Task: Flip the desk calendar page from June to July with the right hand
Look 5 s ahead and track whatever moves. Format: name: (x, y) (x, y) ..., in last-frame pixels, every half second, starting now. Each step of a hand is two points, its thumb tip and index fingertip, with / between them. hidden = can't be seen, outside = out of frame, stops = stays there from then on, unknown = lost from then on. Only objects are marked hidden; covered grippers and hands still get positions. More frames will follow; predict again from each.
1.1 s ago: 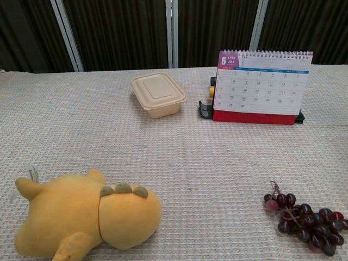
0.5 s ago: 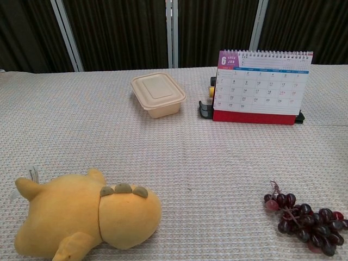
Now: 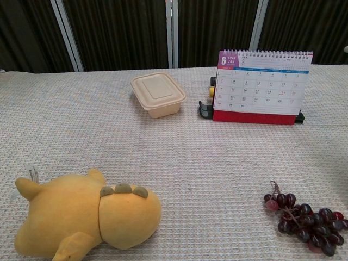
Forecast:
spiral desk calendar with red base: (260, 88) (260, 88) (260, 88) (260, 88) (255, 85) (254, 83) (255, 80) (255, 80) (254, 84) stops
right robot hand: (347, 72)/(344, 49) (302, 102)/(298, 90) (290, 109)/(290, 104) (289, 115)/(291, 112) (276, 107)/(279, 107) (262, 89)/(259, 86) (281, 29)/(273, 24) (276, 33)/(277, 8) (268, 47)/(270, 14) (287, 45)/(284, 3) outside

